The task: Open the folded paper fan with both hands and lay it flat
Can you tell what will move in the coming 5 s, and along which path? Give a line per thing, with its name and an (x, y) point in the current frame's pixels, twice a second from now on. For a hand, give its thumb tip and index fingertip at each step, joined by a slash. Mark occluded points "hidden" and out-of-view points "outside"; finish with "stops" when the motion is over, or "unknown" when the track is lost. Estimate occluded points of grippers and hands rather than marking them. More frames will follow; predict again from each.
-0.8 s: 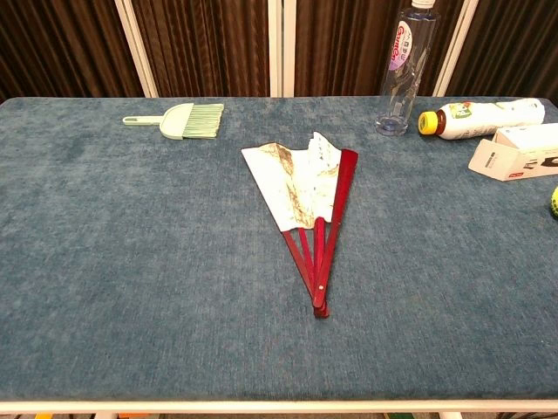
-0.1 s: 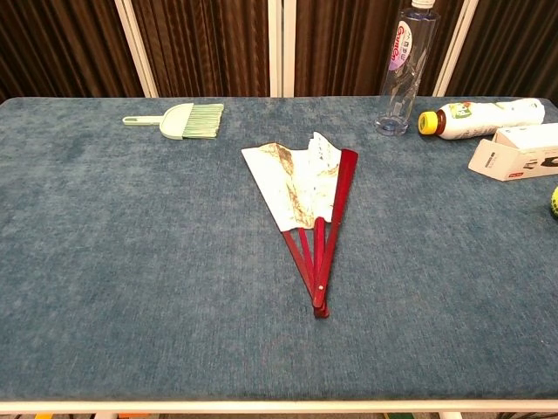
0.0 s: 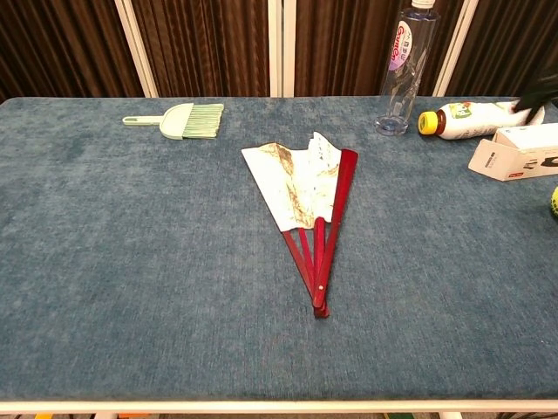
paper folding fan with red ribs: (307, 200) (307, 200) (305, 199) (301, 197) (295, 188) (300, 123) (286, 46) (262, 13) (238, 5) (241, 8) (247, 14)
left robot hand: outside outside outside outside outside (81, 135)/(105, 61) (168, 116)/(180, 54) (216, 94)/(216, 47) (238, 61)/(216, 38) (220, 42)/(198, 28) (214, 37)/(190, 26)
right robot hand: (556, 161)/(514, 110) (386, 208)/(351, 162) (343, 210)/(321, 181) (332, 216)/(312, 194) (322, 178)/(308, 172) (312, 96)/(298, 84) (297, 16)/(287, 13) (278, 0)/(266, 0) (243, 0)/(235, 0) (246, 0)/(235, 0) (254, 0)/(243, 0)

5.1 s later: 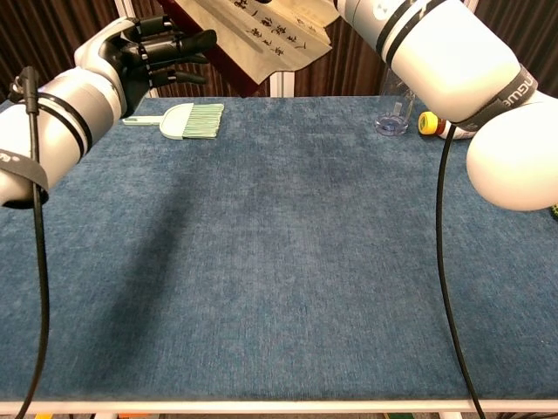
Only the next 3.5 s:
paper folding fan with red ribs: (248, 15) (262, 31) (284, 50) (305, 65) (303, 127) (305, 179) stops
left robot hand: (214, 37)/(189, 26) (184, 49)/(153, 42) (127, 69)/(94, 55) (121, 86)/(96, 66) (144, 146)/(137, 101) (147, 182)/(164, 101) (107, 161)/(129, 60) outside
right robot hand: (255, 0)/(245, 0) (285, 0)/(279, 0) (351, 9)/(347, 5) (391, 57)/(375, 32) (417, 138)/(380, 80) (453, 195)/(404, 105) (506, 178)/(462, 84) outside

